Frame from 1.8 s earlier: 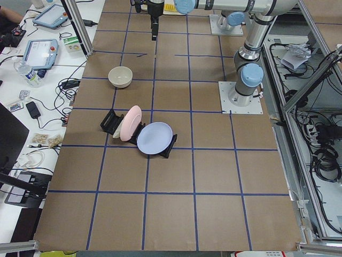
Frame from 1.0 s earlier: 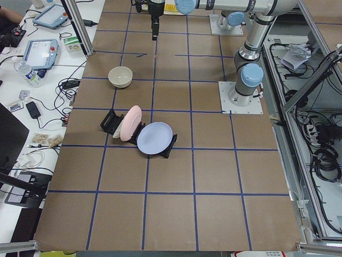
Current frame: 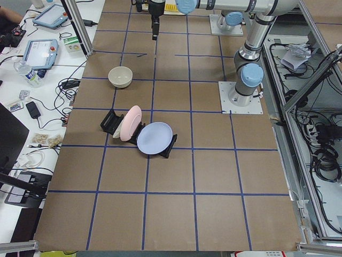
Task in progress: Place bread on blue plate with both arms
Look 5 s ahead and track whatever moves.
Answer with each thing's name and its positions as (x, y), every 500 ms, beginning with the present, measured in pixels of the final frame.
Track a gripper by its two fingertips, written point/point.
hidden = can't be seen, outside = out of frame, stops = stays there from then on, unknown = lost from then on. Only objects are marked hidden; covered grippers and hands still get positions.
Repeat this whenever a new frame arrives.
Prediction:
robot's left gripper: (154, 40)/(153, 30) (154, 40)/(153, 29) (154, 38)/(153, 28) (154, 37)/(153, 27) (154, 37)/(153, 27) (154, 37)/(153, 27) (153, 46)/(151, 36) (156, 85)/(148, 74) (170, 124)/(157, 114) (171, 141)/(158, 132) (169, 149)/(156, 141)
robot's right gripper: outside outside outside outside (166, 0)/outside (169, 3)/outside (171, 4)/outside (171, 4)/outside (173, 6)/(172, 1) (174, 9)/(174, 3) (174, 11)/(173, 5)

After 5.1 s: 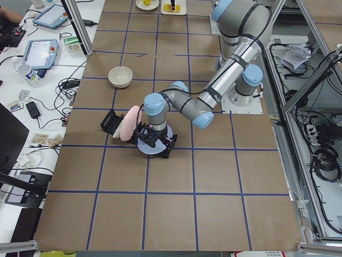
blue plate: (155, 138) (155, 139) (154, 139) (154, 138) (155, 131) (153, 100) (150, 68) (151, 56) (152, 54) stops
yellow ridged bread: (172, 8) (172, 8) (172, 8) (172, 7) (172, 6) hidden hidden hidden hidden (162, 15) hidden
robot's left gripper: (169, 149)/(156, 141) (170, 149)/(162, 144) (167, 148)/(166, 147) (166, 146)/(166, 146) (172, 137)/(172, 137) (175, 108)/(175, 108) (158, 76)/(158, 76) (149, 60)/(149, 60) (153, 57)/(153, 57) (154, 60)/(154, 59) (148, 60)/(148, 50)
robot's right gripper: (174, 11)/(173, 5) (172, 12)/(172, 6) (172, 12)/(172, 8) (172, 9)/(172, 8) (172, 8)/(172, 7) (172, 6)/(172, 5) outside (163, 1)/(163, 1) (162, 12)/(162, 12) (161, 22)/(161, 21) (157, 34)/(157, 33)

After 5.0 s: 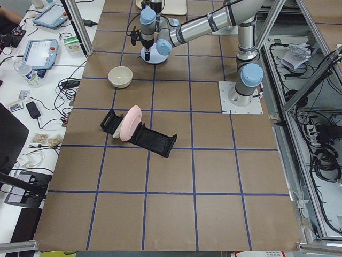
robot's left gripper: (148, 60)/(148, 51) (157, 44)/(156, 33) (164, 34)/(164, 22) (163, 35)/(164, 25) (158, 35)/(159, 25) stops
robot's right gripper: (157, 33)/(157, 32) (159, 47)/(160, 47) (157, 53)/(157, 49) (153, 49)/(154, 43) (160, 22)/(159, 16) outside outside outside outside stops

